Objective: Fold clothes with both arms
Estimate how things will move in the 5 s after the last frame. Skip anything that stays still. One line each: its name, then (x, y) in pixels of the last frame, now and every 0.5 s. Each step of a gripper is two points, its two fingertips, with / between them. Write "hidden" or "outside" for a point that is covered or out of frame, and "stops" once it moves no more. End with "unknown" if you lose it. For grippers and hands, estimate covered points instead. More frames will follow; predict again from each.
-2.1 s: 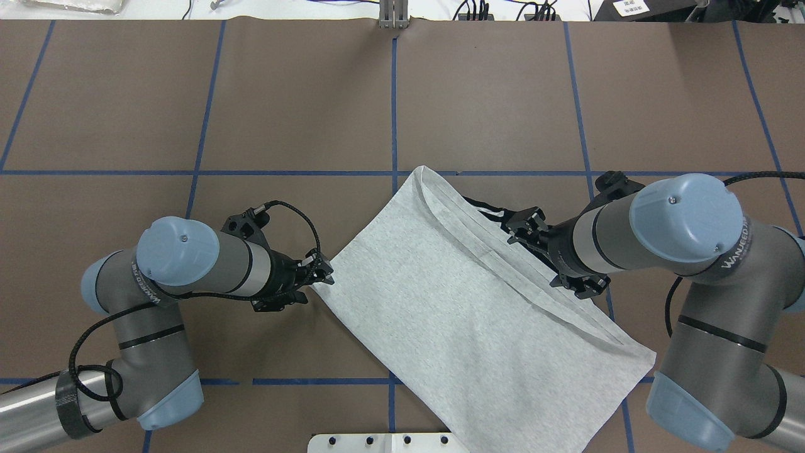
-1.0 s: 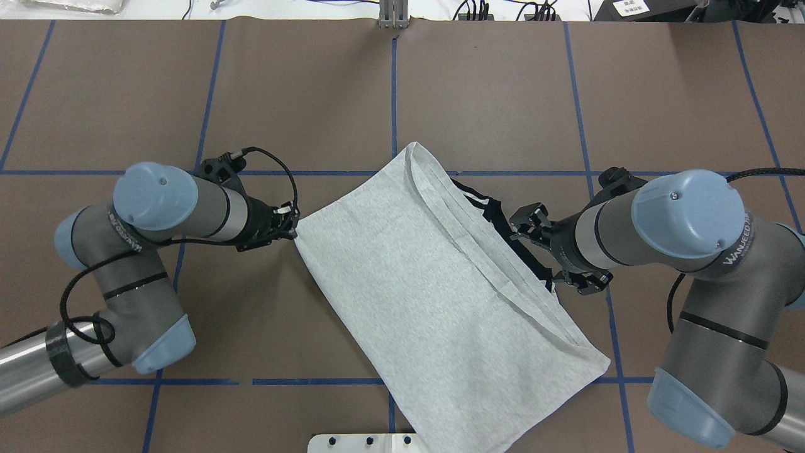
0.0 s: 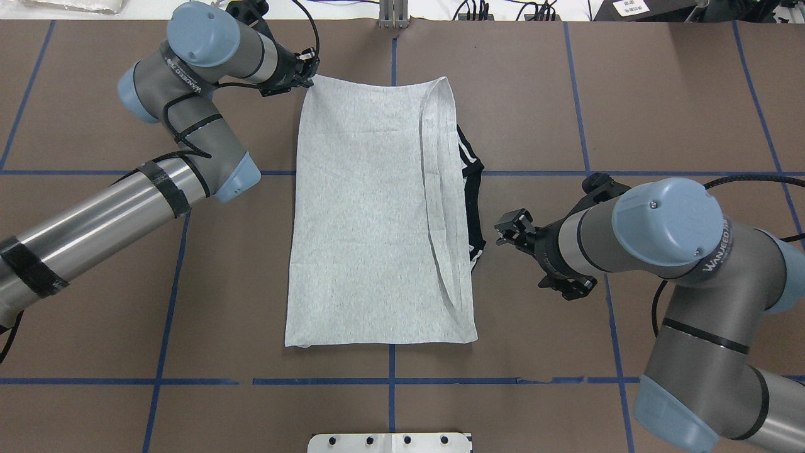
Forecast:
robot's left gripper: (309, 83)/(310, 83) (294, 83)/(319, 68) (280, 96)/(305, 81) (274, 103)/(299, 89) (271, 106)/(295, 91) (271, 105)/(296, 90) (271, 105)/(296, 90) (272, 104)/(297, 89) (273, 103)/(298, 88) (276, 117)/(300, 100) (299, 216)/(321, 196)
robot's right gripper: (501, 242)/(539, 280) (463, 256)/(502, 291) (447, 280)/(484, 315) (433, 296)/(466, 336) (429, 295)/(457, 336) (431, 298)/(459, 339) (432, 303)/(458, 340) (432, 306)/(453, 338) (437, 319)/(442, 326) (438, 315)/(440, 318) (443, 314)/(445, 317)

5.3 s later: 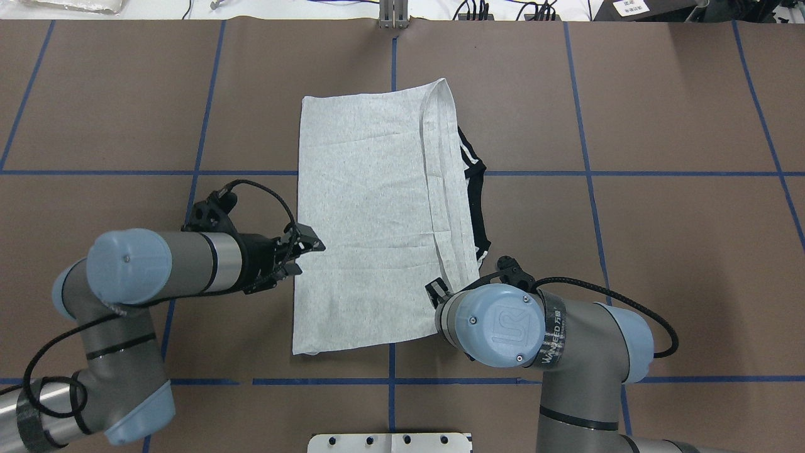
grey shirt with black stripes: (384, 216) (384, 219) (384, 219) (383, 227) (383, 235) (382, 243) (387, 257) (388, 227) (388, 209) (386, 195) (387, 192)
robot's left gripper: (300, 269)/(322, 248) (291, 328)/(314, 307) (289, 343)/(312, 323) (291, 346)/(310, 329) (305, 350)/(306, 349) (311, 355)/(312, 354) (315, 360)/(316, 359) (318, 283)/(318, 282) (321, 208)/(321, 207) (311, 152)/(312, 152) (274, 111)/(297, 95)
robot's right gripper: (445, 316)/(447, 319) (443, 319)/(445, 323) (443, 320)/(445, 323) (442, 320)/(444, 323) (442, 321)/(444, 324) (443, 341)/(445, 345) (457, 349)/(459, 353) (454, 262)/(456, 265) (433, 198)/(435, 201) (424, 153)/(426, 156) (430, 99)/(447, 115)

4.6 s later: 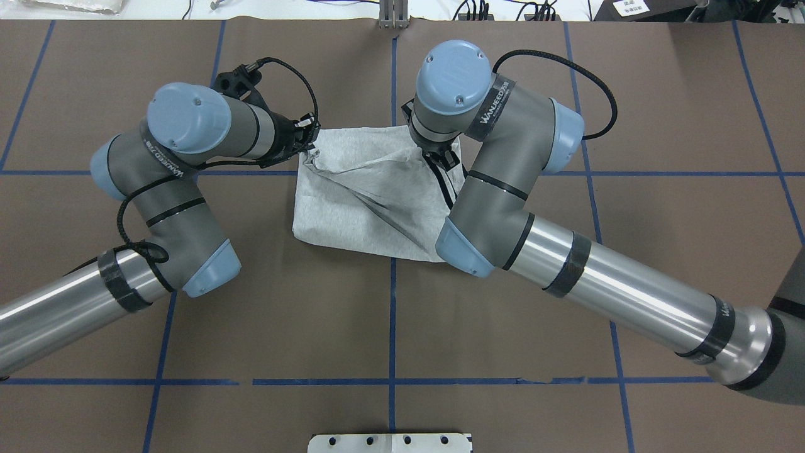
robot's left gripper: (310, 146)/(310, 145) (266, 106)/(294, 86) (242, 97)/(279, 77) (196, 115)/(237, 109) (95, 115)/(134, 127) outside/(11, 132) outside outside outside outside outside
robot's right gripper: (424, 147)/(426, 150) (433, 89)/(455, 109) (468, 69)/(506, 93) (555, 77)/(598, 92) (674, 79)/(721, 83) (771, 112)/outside (804, 136)/outside outside outside outside outside

